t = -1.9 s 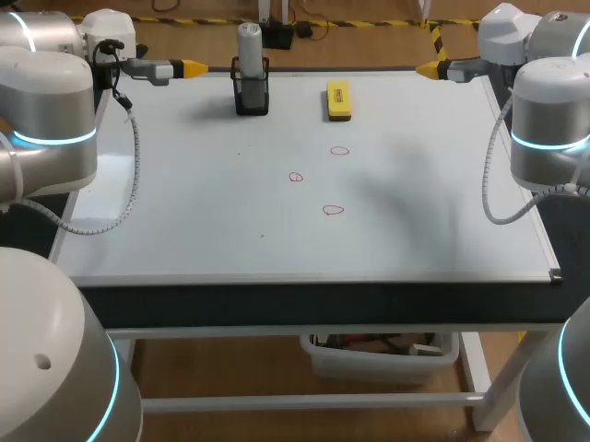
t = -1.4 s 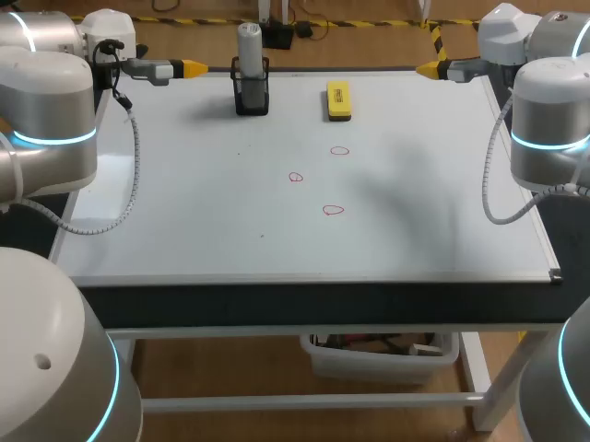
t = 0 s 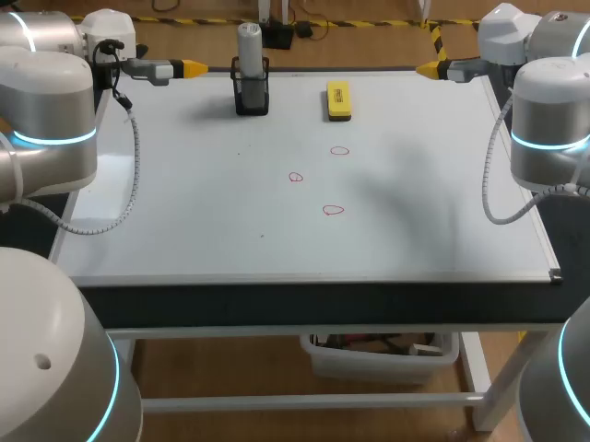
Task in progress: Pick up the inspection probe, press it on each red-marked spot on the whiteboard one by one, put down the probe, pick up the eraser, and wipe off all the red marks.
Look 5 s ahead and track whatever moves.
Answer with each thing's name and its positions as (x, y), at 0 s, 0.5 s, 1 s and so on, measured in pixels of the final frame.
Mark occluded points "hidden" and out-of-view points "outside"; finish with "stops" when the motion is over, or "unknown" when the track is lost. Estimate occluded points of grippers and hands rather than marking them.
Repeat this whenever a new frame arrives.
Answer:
gray inspection probe: (252, 65) (252, 65) (252, 65) (252, 65) (252, 65) (252, 65) (252, 65) (251, 64) (250, 54) (244, 32) (228, 9)
robot's left gripper: (173, 57) (186, 60) (215, 59) (242, 51) (260, 50) (261, 49) (263, 49) (263, 49) (262, 35) (255, 6) outside

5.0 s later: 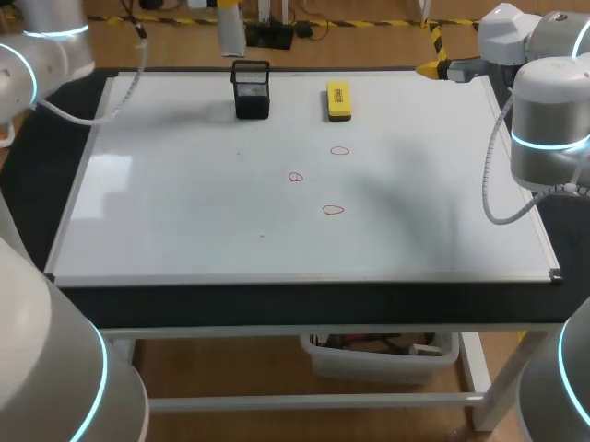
gray inspection probe: (228, 9) (180, 23) (158, 49) (155, 58) stops
robot's left gripper: outside outside (166, 28) (164, 35) stops
robot's right gripper: (447, 49) (447, 49) (447, 49) (447, 50) (433, 53) (410, 46) (409, 43) (388, 45) (362, 54) (349, 70) (346, 70)

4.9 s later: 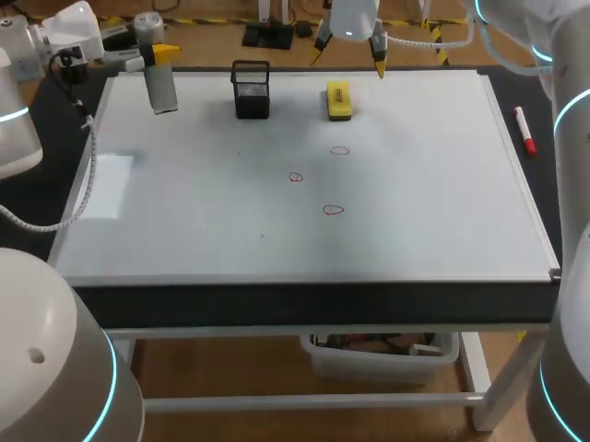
yellow whiteboard eraser: (339, 100) (339, 100) (339, 100) (339, 100) (339, 100) (340, 100) (346, 100) (376, 106) (404, 113) (415, 111) (411, 107)
robot's right gripper: (348, 70) (341, 82) (339, 87) (340, 95) (340, 95) (339, 99) (347, 100) (381, 104) (411, 111) (411, 104) (409, 102)

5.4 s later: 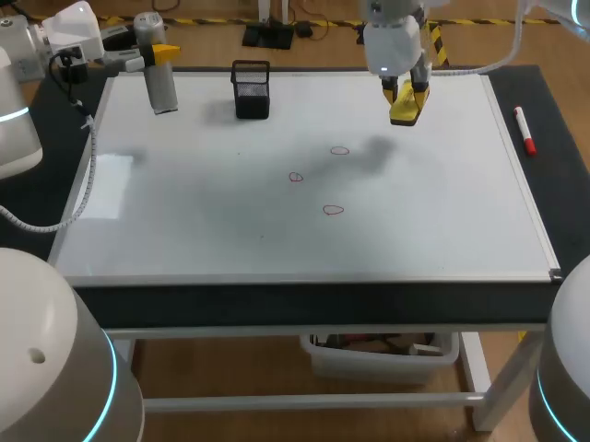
gray inspection probe: (157, 63) (157, 63) (157, 63) (157, 63) (172, 69) (208, 94) (251, 121) (276, 132) (290, 136) stops
yellow whiteboard eraser: (407, 103) (413, 107) (430, 118) (438, 119) stops
robot's left gripper: (164, 37) (164, 37) (164, 37) (164, 37) (172, 39) (215, 66) (265, 99) (290, 111) (305, 115) stops
robot's right gripper: (408, 102) (417, 109) (432, 117) (442, 117) stops

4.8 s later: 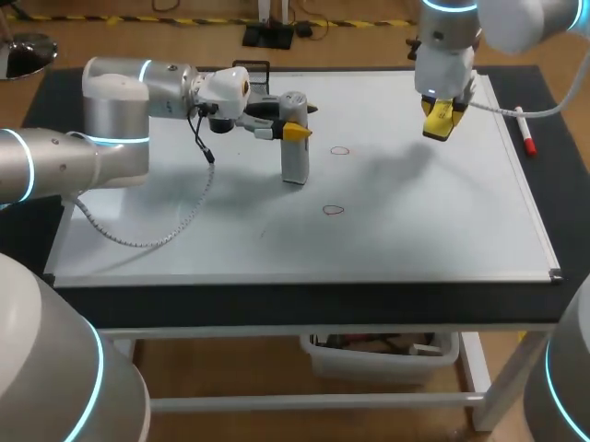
gray inspection probe: (294, 137) (294, 137) (292, 134) (274, 114) (225, 83) (198, 76) (175, 75) stops
yellow whiteboard eraser: (442, 118) (442, 118) (442, 118) (442, 118) (442, 118) (435, 120) (426, 124) (381, 124) (328, 130) (295, 145) (284, 158)
robot's left gripper: (307, 117) (307, 117) (306, 117) (286, 88) (235, 59) (189, 50) (180, 51) stops
robot's right gripper: (444, 116) (444, 116) (444, 116) (444, 116) (444, 116) (444, 116) (435, 120) (381, 123) (327, 129) (294, 146) (284, 160)

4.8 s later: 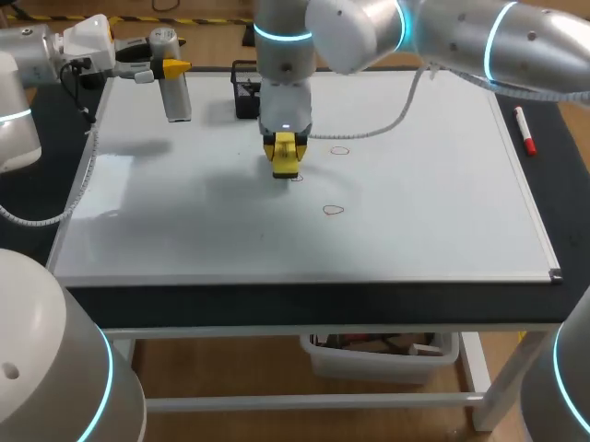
yellow whiteboard eraser: (285, 155) (283, 163) (283, 171) (289, 174) (303, 174) (318, 165) (351, 148) (407, 142) (452, 150) (459, 152) (459, 152)
robot's right gripper: (286, 156) (282, 164) (284, 171) (290, 175) (307, 175) (318, 169) (353, 145) (411, 140) (454, 149) (461, 151) (461, 151)

